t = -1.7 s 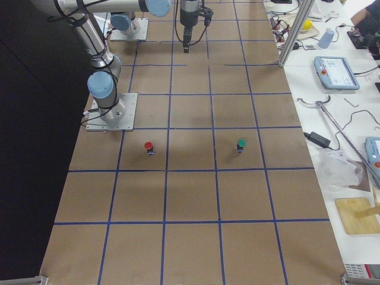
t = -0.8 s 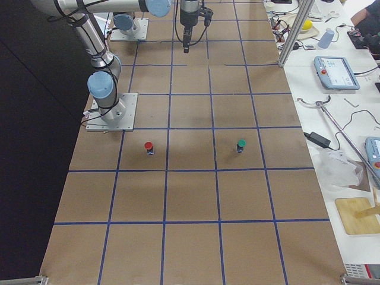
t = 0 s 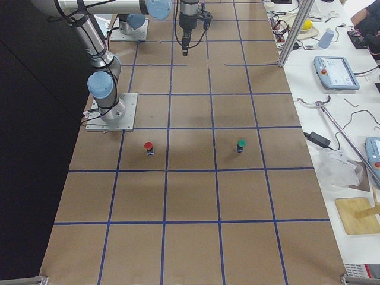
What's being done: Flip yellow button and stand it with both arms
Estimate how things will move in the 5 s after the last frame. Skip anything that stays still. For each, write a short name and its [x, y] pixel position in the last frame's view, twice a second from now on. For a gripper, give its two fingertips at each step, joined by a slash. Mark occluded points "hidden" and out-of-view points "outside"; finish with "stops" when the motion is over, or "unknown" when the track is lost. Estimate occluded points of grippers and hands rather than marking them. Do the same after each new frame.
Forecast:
robot's left gripper: outside [199, 2]/[193, 5] [199, 6]/[192, 10] [198, 7]/[192, 10] [197, 7]/[192, 10] [197, 6]/[195, 7] [198, 6]/[196, 7] [194, 8]/[193, 7] [194, 5]/[194, 2] outside outside
robot's right gripper: [187, 45]/[185, 55] [187, 45]/[185, 55] [187, 45]/[184, 56] [185, 47]/[182, 58] [185, 48]/[183, 58] [189, 47]/[186, 57] [190, 46]/[187, 57] [194, 41]/[187, 53] [205, 30]/[193, 43] [213, 18]/[198, 30] [208, 4]/[192, 15]

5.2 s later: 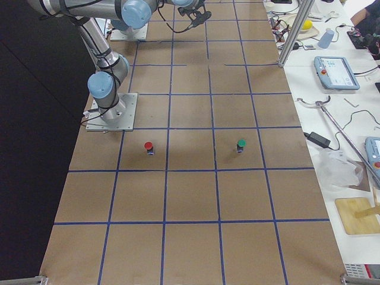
robot's left gripper: outside outside outside outside outside outside outside outside [195, 1]/outside [202, 6]/[204, 1] outside/[202, 1]
robot's right gripper: outside/[188, 7] outside/[185, 3] outside outside outside outside outside outside [209, 18]/[201, 22] [202, 52]/[197, 59] [197, 90]/[196, 97]

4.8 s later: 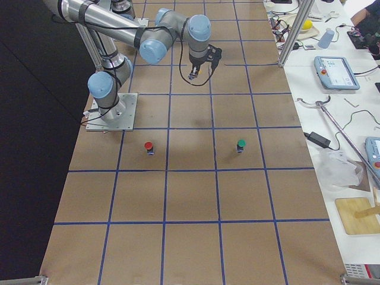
yellow push button: [195, 74] [195, 113] [198, 137] [198, 143] stops
robot's left gripper: [202, 0]/[203, 2] outside outside outside outside outside stops
robot's right gripper: [197, 76]/[196, 83] [197, 113]/[197, 120] [198, 135]/[200, 142] [195, 138]/[198, 145] [195, 138]/[197, 145] [195, 138]/[197, 145] [192, 134]/[196, 150] [192, 125]/[194, 142] [196, 87]/[195, 103] [192, 49]/[189, 62] [188, 40]/[185, 52]

